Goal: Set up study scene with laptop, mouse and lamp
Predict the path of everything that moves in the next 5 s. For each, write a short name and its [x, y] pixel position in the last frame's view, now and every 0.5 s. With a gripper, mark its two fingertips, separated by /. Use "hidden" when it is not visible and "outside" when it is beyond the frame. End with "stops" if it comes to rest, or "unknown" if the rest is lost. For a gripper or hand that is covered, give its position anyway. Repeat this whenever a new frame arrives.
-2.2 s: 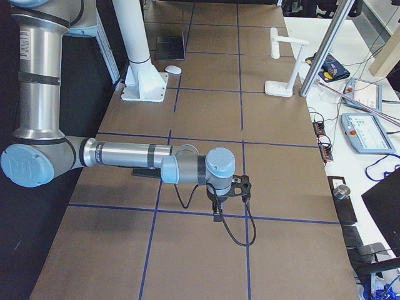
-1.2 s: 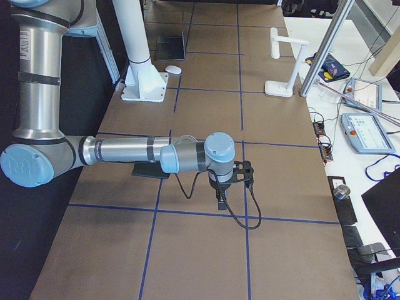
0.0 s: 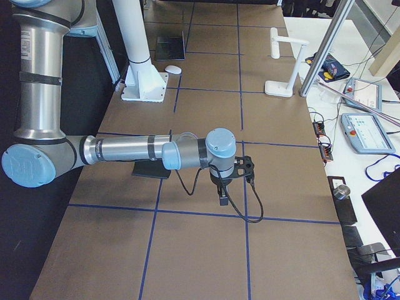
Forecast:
grey laptop: [171, 47] [171, 47] [171, 47] [171, 47] [171, 47] [172, 47] [174, 47] [176, 46] [179, 47] [189, 51] [201, 56]
robot's left gripper: outside/[230, 3] [232, 6]/[224, 10] [215, 13]/[204, 15] [198, 20]/[186, 19] [189, 24]/[177, 23] [187, 26]/[176, 25] [186, 27]/[178, 26] [189, 24]/[189, 24] [192, 23]/[192, 23] [205, 21]/[204, 21] [220, 28]/[220, 28]

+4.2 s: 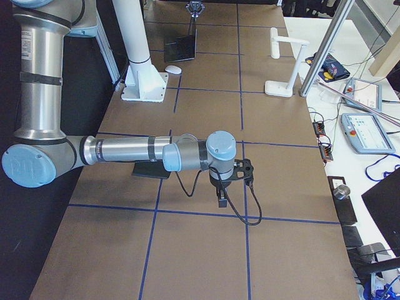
grey laptop: [181, 47] [193, 52] [205, 57] [217, 63] [227, 70] [238, 77] stops
robot's left gripper: [194, 23]/[194, 23] [209, 21]/[209, 21] [226, 33]/[225, 33] [240, 43]/[239, 43] [251, 51]/[251, 51] [255, 52]/[253, 53] [259, 44]/[247, 46] [250, 32]/[237, 34] [234, 23]/[226, 27] [224, 14]/[219, 19] [222, 14]/[218, 19]
robot's right gripper: [220, 182]/[222, 204] [219, 184]/[221, 205] [219, 183]/[221, 205] [219, 184]/[221, 205] [219, 185]/[220, 207] [218, 186]/[220, 208] [218, 186]/[220, 208] [219, 183]/[222, 204] [222, 174]/[226, 194] [215, 162]/[216, 180] [181, 158]/[181, 177]

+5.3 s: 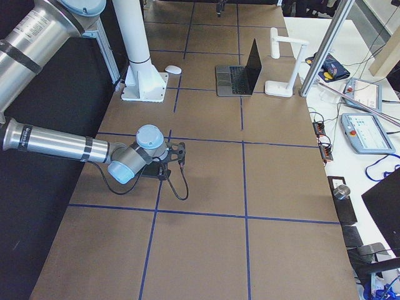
black mouse pad: [151, 169] [151, 169] [151, 169] [151, 169] [151, 168] [153, 162] [165, 150] [187, 138] [214, 120] [232, 109] [235, 110]
robot's right gripper: [167, 157]/[166, 176] [163, 164]/[161, 183] [162, 164]/[161, 181] [160, 166]/[159, 180] [160, 170]/[160, 174] [162, 166]/[162, 166] [178, 150]/[178, 150] [202, 140]/[202, 141] [225, 122]/[225, 122] [240, 114]/[240, 114] [245, 116]/[245, 116]

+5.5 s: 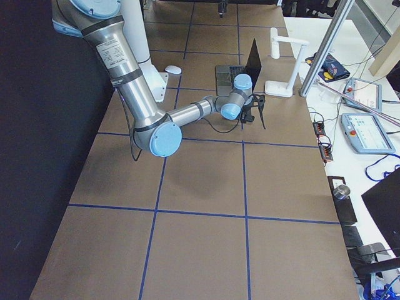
robot's left gripper: [224, 15]/[220, 20] [223, 22]/[219, 27] [212, 35]/[208, 39] [193, 51]/[189, 57] [179, 60]/[174, 66] [174, 64]/[169, 70] [174, 66]/[169, 73] [174, 67]/[169, 73] [174, 67]/[169, 74] [173, 69]/[170, 73] [178, 67]/[175, 71]
robot's right gripper: [246, 113]/[244, 122] [252, 119]/[253, 133] [248, 135]/[253, 150] [223, 162]/[230, 179] [202, 168]/[207, 188] stops

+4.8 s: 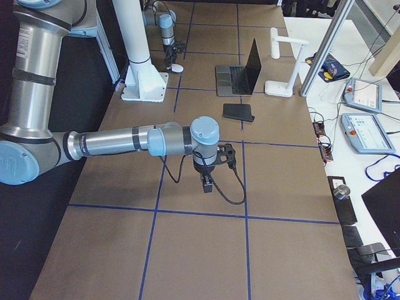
white computer mouse: [175, 68] [186, 71] [196, 74] [210, 83] [229, 102] [233, 108] [236, 112] stops
robot's left gripper: [175, 68]/[172, 72] [185, 66]/[182, 70] [196, 71]/[193, 76] [212, 85]/[210, 90] [227, 101]/[226, 107] [233, 108]/[233, 114] [233, 106]/[232, 115] [233, 102]/[232, 111] [227, 87]/[225, 95] [220, 58]/[215, 65] [226, 31]/[221, 37]
robot's right gripper: [202, 169]/[206, 189] [202, 169]/[206, 190] [202, 170]/[206, 190] [202, 171]/[206, 191] [202, 171]/[206, 191] [202, 172]/[206, 192] [202, 174]/[205, 194] [202, 174]/[206, 194] [202, 174]/[206, 194] [200, 178]/[204, 199] [199, 186]/[201, 207]

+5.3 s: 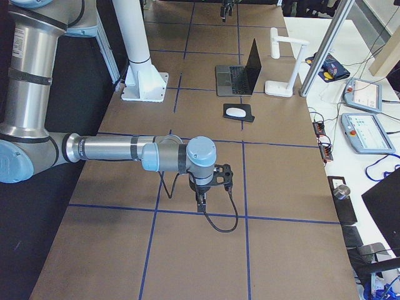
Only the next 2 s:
robot's left gripper: [230, 15]/[224, 21] [227, 2]/[223, 8] outside outside outside/[212, 0]

